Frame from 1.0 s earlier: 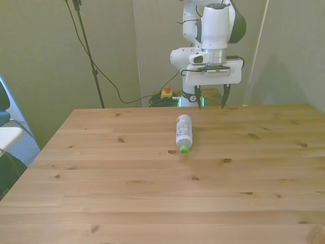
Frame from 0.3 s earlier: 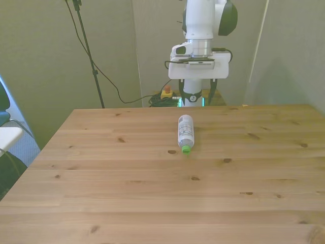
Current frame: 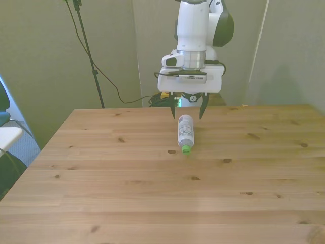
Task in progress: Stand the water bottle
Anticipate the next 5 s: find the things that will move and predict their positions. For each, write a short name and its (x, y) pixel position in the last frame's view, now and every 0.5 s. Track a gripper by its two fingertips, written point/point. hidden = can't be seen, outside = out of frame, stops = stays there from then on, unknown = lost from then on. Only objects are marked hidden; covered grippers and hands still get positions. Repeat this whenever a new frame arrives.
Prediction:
clear plastic bottle with green cap: (186, 133) (186, 133) (186, 133) (186, 133) (187, 133) (190, 132) (195, 132) (197, 129) (198, 122) (191, 144) (184, 166)
gripper: (175, 116)/(198, 116) (172, 138)/(195, 139) (177, 149)/(200, 151) (178, 150)/(201, 152) (180, 150)/(202, 151) (183, 150)/(200, 151) (190, 150)/(198, 150) (194, 143)/(201, 144) (189, 127)/(196, 128) (172, 144)/(179, 147) (151, 149)/(156, 154)

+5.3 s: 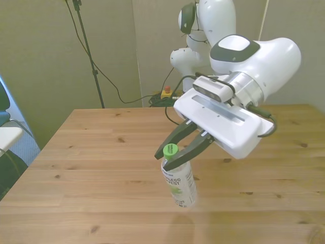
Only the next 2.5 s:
clear plastic bottle with green cap: (180, 179) (185, 193) (188, 201) (189, 199) (190, 195) (190, 195)
gripper: (162, 156)/(168, 162) (177, 176)/(183, 184) (178, 179)/(184, 188) (175, 177)/(183, 190) (170, 171)/(186, 196) (185, 150)/(208, 176)

